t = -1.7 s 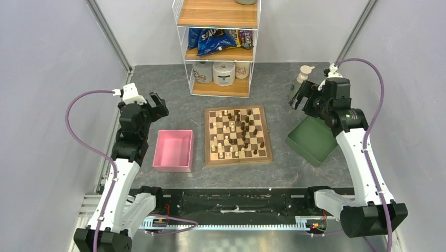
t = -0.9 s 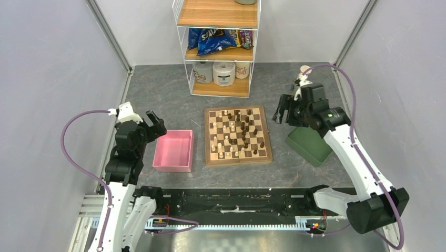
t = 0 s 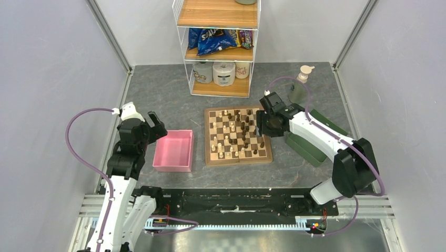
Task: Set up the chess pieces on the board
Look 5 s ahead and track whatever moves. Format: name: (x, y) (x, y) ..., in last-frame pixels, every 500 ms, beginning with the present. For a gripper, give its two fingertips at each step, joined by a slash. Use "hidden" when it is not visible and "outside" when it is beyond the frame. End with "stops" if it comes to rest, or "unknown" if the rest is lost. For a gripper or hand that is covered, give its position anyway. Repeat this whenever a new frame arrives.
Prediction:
dark chess rook: (229, 116) (229, 116) (229, 116) (229, 116) (229, 116) (229, 116) (230, 116) (235, 113) (248, 108) (256, 109) (256, 110)
robot's right gripper: (258, 135)/(270, 135) (246, 115)/(257, 114) (235, 107)/(245, 107) (228, 109)/(237, 107) (225, 116)/(233, 113) (226, 115)/(231, 114) (228, 116)/(230, 115) (235, 113)/(236, 112) (253, 105)/(254, 105) (256, 110)/(257, 110) (257, 109)/(258, 109)

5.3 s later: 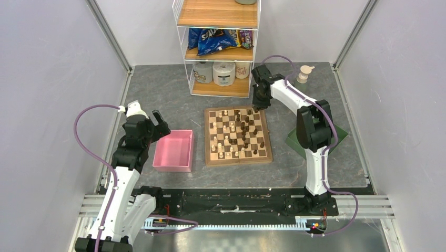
robot's right gripper: (255, 109)/(259, 109) (253, 108)/(263, 109) (244, 111)/(252, 112) (242, 113)/(251, 113) (252, 123)/(259, 123) (243, 120)/(251, 120) (244, 115)/(250, 115) (243, 127)/(250, 127) (244, 132)/(251, 132) (241, 132)/(247, 132) (243, 131)/(246, 131)

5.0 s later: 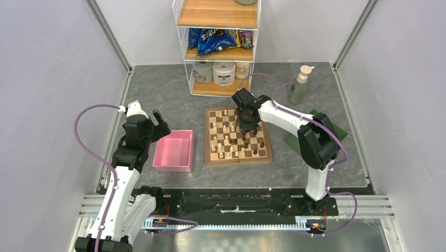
dark chess knight: (244, 132) (244, 130) (257, 115) stops
robot's right gripper: (243, 131)/(246, 131) (245, 128)/(245, 128) (258, 113)/(258, 113) (258, 113)/(258, 113) (257, 113)/(257, 113) (258, 113)/(258, 113) (255, 110)/(261, 110) (239, 110)/(245, 110) (244, 110)/(251, 110) (246, 117)/(251, 117) (247, 117)/(249, 117)

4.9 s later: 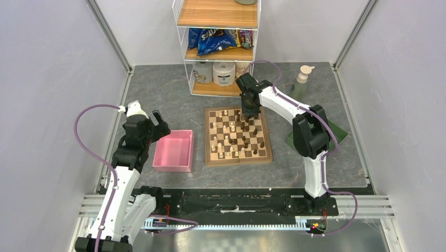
dark chess bishop: (247, 119) (252, 119) (258, 118) (257, 122) (258, 120) (258, 120) hidden hidden hidden hidden hidden
robot's right gripper: (247, 117)/(249, 117) (251, 113)/(251, 113) (259, 117)/(260, 117) (258, 120)/(259, 120) (259, 118)/(260, 118) (256, 118)/(262, 119) (254, 123)/(262, 124) (254, 127)/(258, 127) (256, 129)/(257, 129) (260, 133)/(261, 133) (261, 136)/(263, 136)

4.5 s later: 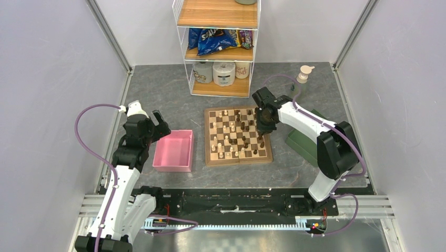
tall dark chess king: (242, 125) (242, 125) (242, 125) (242, 125) (242, 125) (242, 125) (242, 125) (250, 119) (259, 127) (259, 130) (259, 131)
robot's right gripper: (261, 133)/(262, 133) (261, 136)/(263, 136) (254, 125)/(262, 125) (239, 117)/(247, 116) (239, 121)/(245, 121) (239, 124)/(245, 123) (241, 124)/(243, 124) (249, 117)/(251, 117) (260, 126)/(261, 126) (258, 128)/(260, 128) (259, 130)/(261, 130)

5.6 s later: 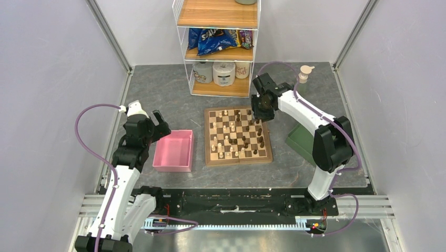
tall dark chess queen: (238, 118) (238, 118) (238, 118) (240, 117) (246, 119) (253, 122) (258, 124) stops
robot's right gripper: (254, 121)/(262, 121) (235, 115)/(243, 115) (237, 114)/(240, 114) (238, 115)/(239, 115) (257, 113)/(257, 113) (259, 118)/(260, 118) (259, 121)/(259, 121) (259, 122)/(260, 122) (258, 123)/(262, 123) (260, 117)/(269, 118) (241, 128)/(249, 128)

